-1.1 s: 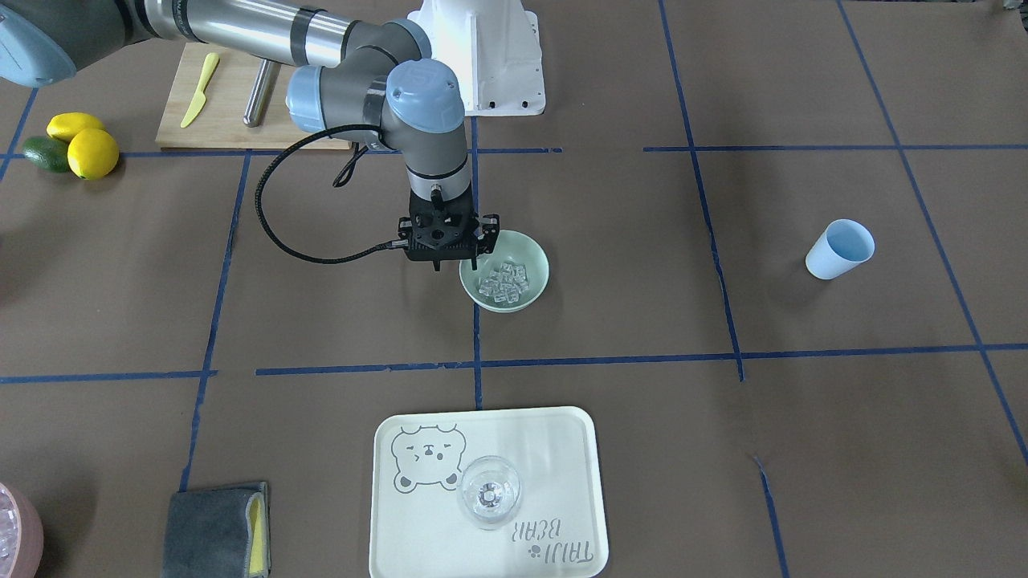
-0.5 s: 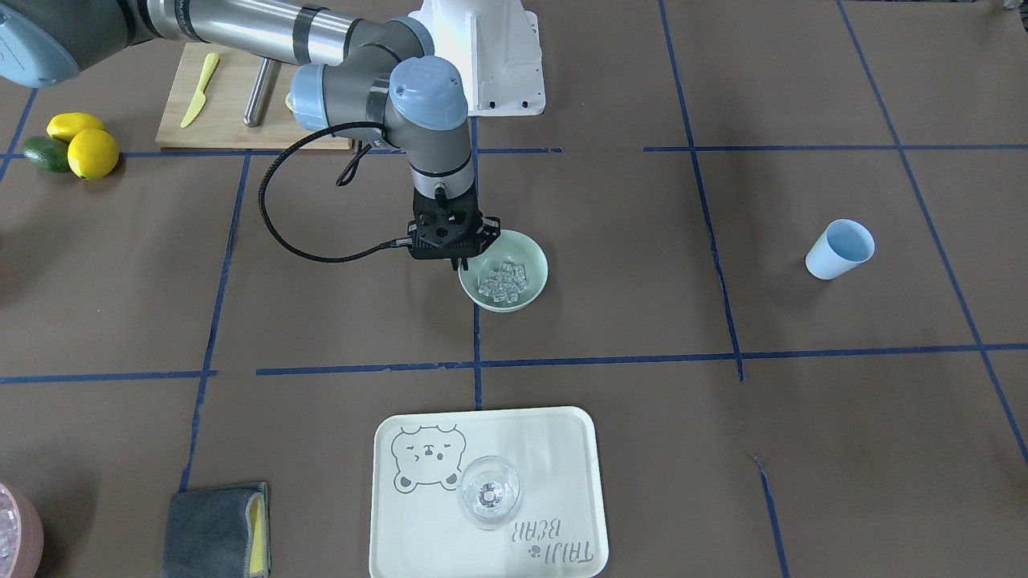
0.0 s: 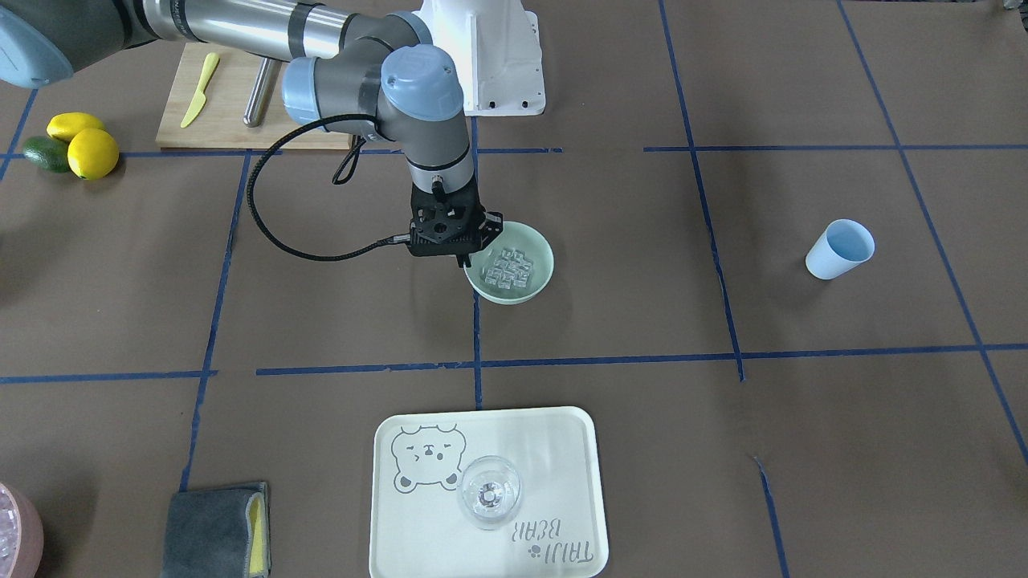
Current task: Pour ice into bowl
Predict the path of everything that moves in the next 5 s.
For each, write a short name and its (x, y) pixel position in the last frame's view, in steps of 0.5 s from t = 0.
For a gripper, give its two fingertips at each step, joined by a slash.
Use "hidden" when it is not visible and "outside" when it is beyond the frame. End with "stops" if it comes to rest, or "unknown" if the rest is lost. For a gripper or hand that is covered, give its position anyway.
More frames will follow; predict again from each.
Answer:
green bowl with ice cubes: (509, 263) (461, 253) (349, 252) (230, 252) (156, 254) (143, 259) (137, 263) stops
robot's right gripper: (468, 267)/(465, 267) (423, 257)/(420, 257) (290, 260)/(287, 261) (160, 262)/(157, 262) (105, 257)/(102, 257) (95, 264)/(92, 264) (94, 272)/(91, 272) (100, 277)/(91, 279) (86, 277)/(35, 285) outside outside

